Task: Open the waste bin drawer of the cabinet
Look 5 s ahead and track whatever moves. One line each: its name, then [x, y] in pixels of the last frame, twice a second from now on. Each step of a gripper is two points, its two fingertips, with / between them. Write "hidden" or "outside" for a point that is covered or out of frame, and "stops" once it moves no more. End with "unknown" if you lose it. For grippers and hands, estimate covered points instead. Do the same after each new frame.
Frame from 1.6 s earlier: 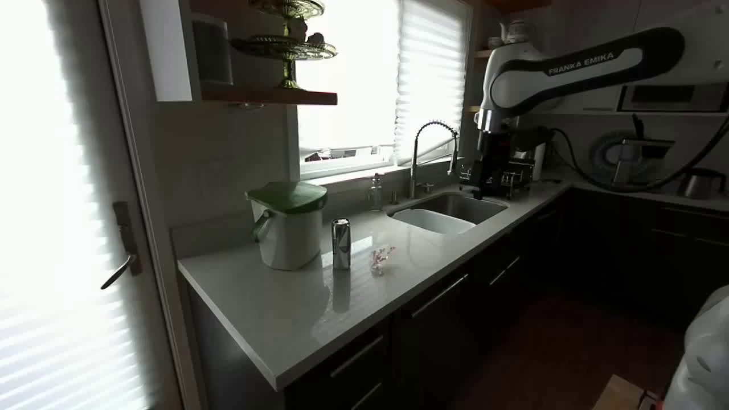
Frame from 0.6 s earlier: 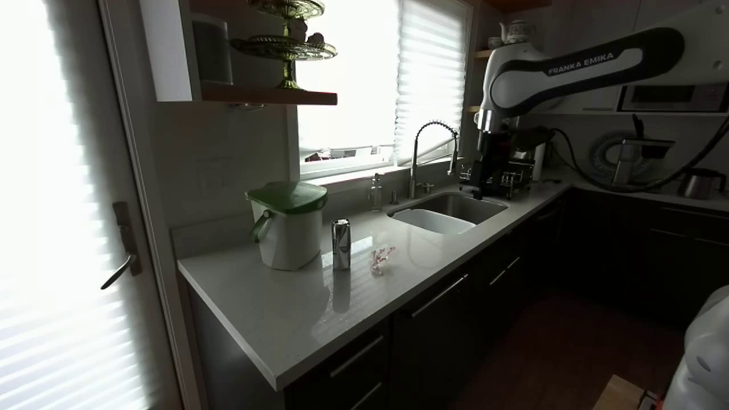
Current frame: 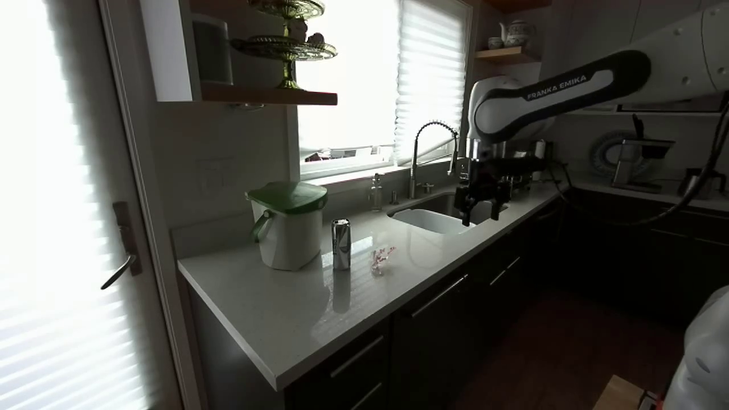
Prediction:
gripper: [494, 219]/[468, 226] [513, 259]/[480, 258] [511, 278]/[479, 270] [510, 276]/[478, 268] [509, 295]/[478, 284] [498, 308]/[472, 292] [481, 306]/[459, 287] [479, 306]/[457, 287] [475, 303]/[454, 283] [468, 305]/[449, 285] [466, 309]/[447, 288]

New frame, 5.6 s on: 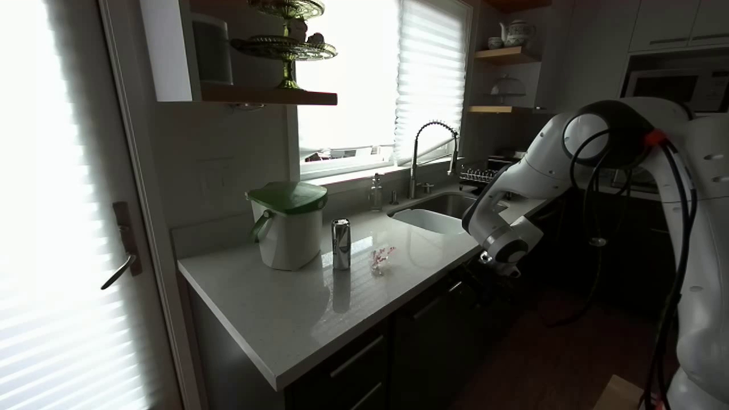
dark waste bin drawer: [433, 338] [437, 340] [449, 347] [459, 352] stops
gripper: [469, 308]/[449, 289] [478, 311]/[455, 293] [516, 326]/[490, 307] [555, 340]/[527, 316] [563, 340]/[532, 317] [568, 313]/[536, 296] [541, 288]/[513, 279] [536, 287]/[509, 279] [534, 287]/[509, 281] [530, 284]/[510, 285] [524, 289]/[510, 296]

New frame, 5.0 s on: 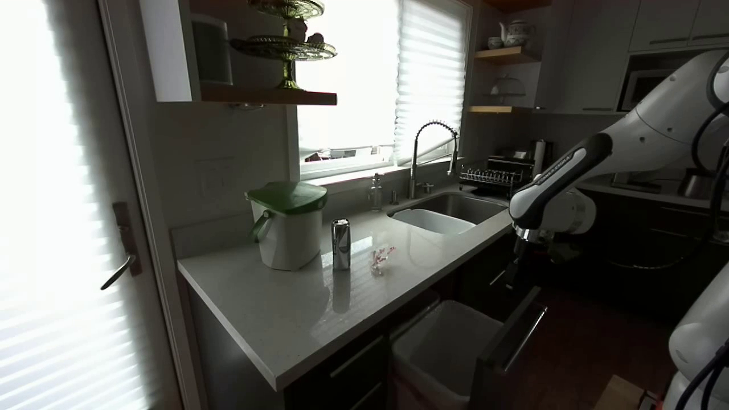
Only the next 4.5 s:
dark waste bin drawer: [461, 353] [461, 353] [461, 353] [465, 354] [476, 358] [479, 359] [483, 360] stops
gripper: [524, 289]/[510, 296] [522, 292]/[511, 304] [518, 294]/[508, 308] [525, 301]/[515, 315] [551, 309]/[541, 326] [563, 309]/[552, 326] [554, 293]/[542, 310] [545, 280]/[530, 296] [528, 271]/[506, 284] [518, 255]/[490, 261]

